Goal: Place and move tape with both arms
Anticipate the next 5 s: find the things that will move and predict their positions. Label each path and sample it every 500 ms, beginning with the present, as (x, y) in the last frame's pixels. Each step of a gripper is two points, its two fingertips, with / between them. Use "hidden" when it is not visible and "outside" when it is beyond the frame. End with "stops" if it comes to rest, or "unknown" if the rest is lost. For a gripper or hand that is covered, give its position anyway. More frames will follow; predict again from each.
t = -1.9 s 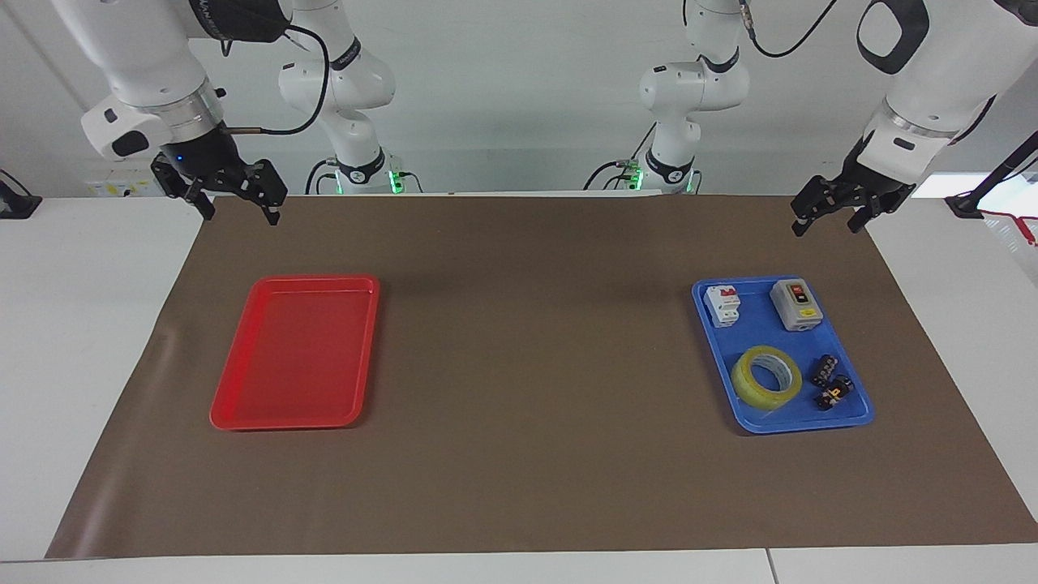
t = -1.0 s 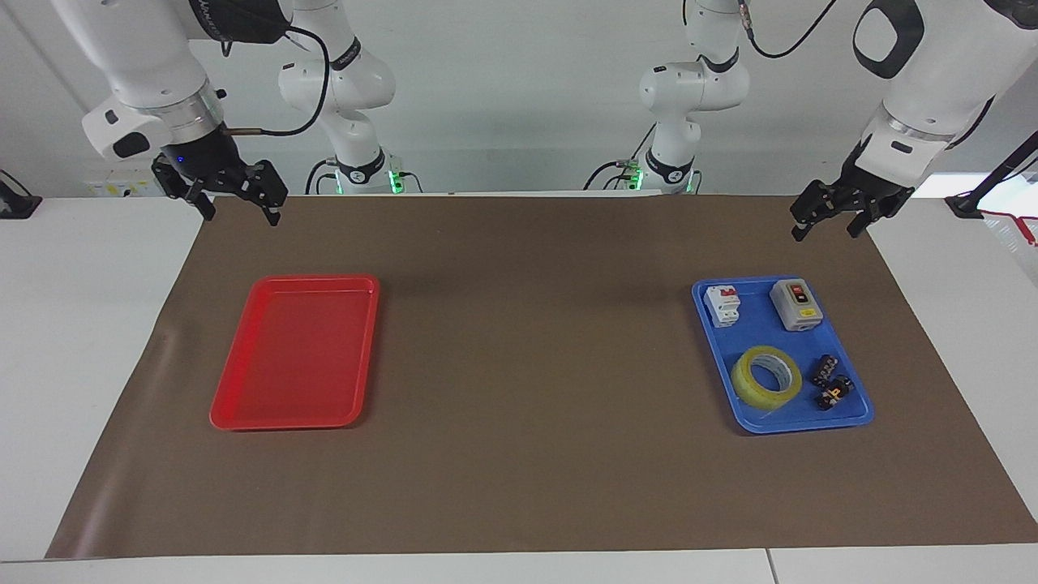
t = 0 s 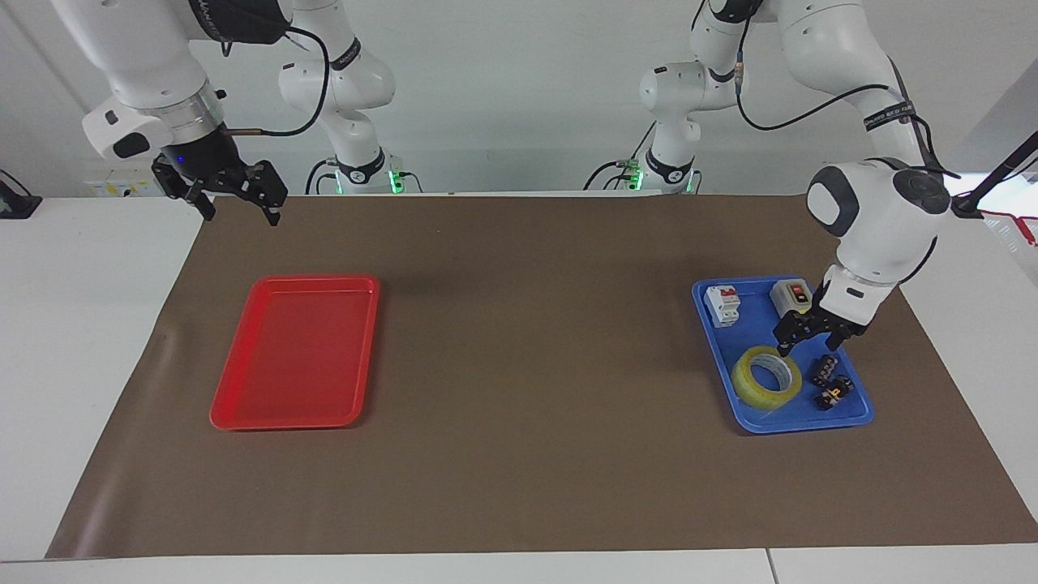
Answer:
yellow tape roll: (767, 378) (767, 378) (763, 374) (745, 355) (697, 339) (588, 334) (562, 339) (548, 337) stops
robot's left gripper: (786, 352)/(831, 346) (780, 376)/(823, 369) (773, 377)/(800, 373) (793, 363)/(803, 362) (708, 339)/(718, 338) (600, 332)/(610, 330) (575, 339)/(585, 337) (565, 337)/(574, 335) (569, 337)/(605, 330) (679, 312)/(727, 303) (768, 266)/(817, 260)
robot's right gripper: (212, 215)/(272, 221) (212, 215)/(272, 221) (211, 215)/(272, 221) (211, 215)/(272, 221) (211, 215)/(272, 221) (211, 215)/(272, 221) (211, 215)/(272, 221) (211, 215)/(272, 221) (211, 215)/(272, 221) (260, 225)/(321, 225) (417, 292)/(471, 288)

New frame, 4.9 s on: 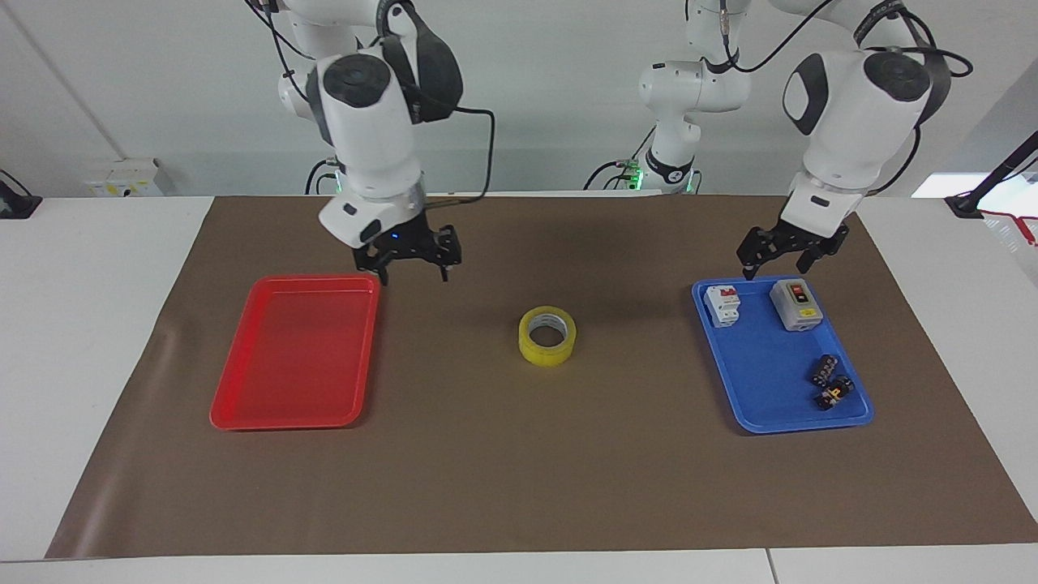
yellow tape roll: (547, 336) (547, 336) (547, 336) (547, 336) (545, 333) (468, 325) (381, 323) (320, 333) (303, 336) stops
robot's left gripper: (752, 275)/(801, 268) (802, 234)/(853, 229) stops
robot's right gripper: (388, 282)/(443, 278) (474, 323)/(522, 319) (501, 342)/(544, 334) (501, 345)/(541, 336) (518, 345)/(529, 342) (487, 337)/(499, 336) (345, 335)/(358, 332) (280, 355)/(292, 351) (274, 352)/(285, 348) (273, 352)/(288, 348) (239, 355)/(290, 341)

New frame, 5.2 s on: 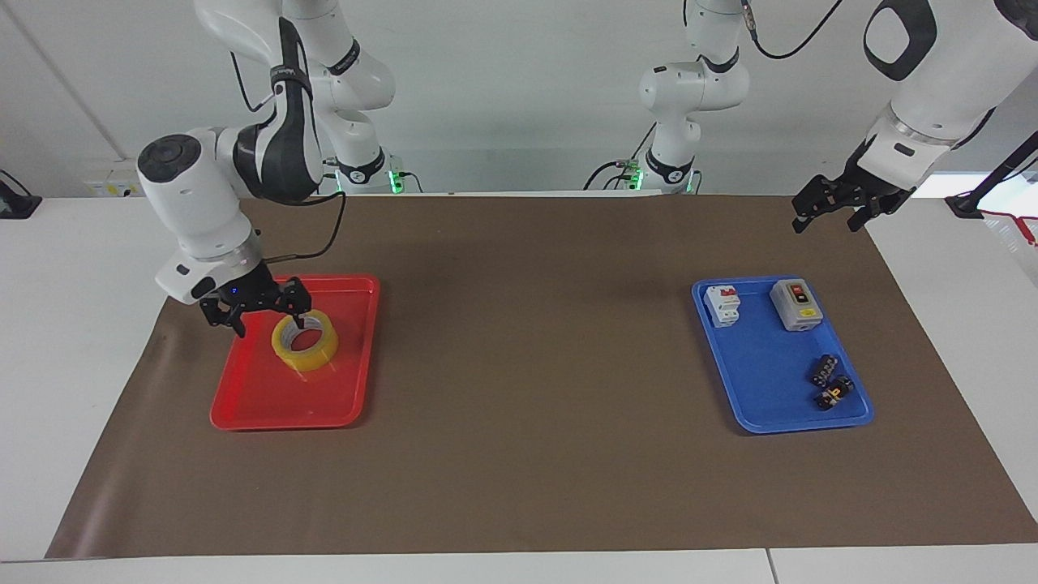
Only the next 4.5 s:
robot's right gripper: (245, 333)/(299, 326) (259, 276)/(315, 277) (208, 206)/(267, 213) (211, 211)/(268, 219) (213, 211)/(270, 218) (205, 201)/(266, 208) stops

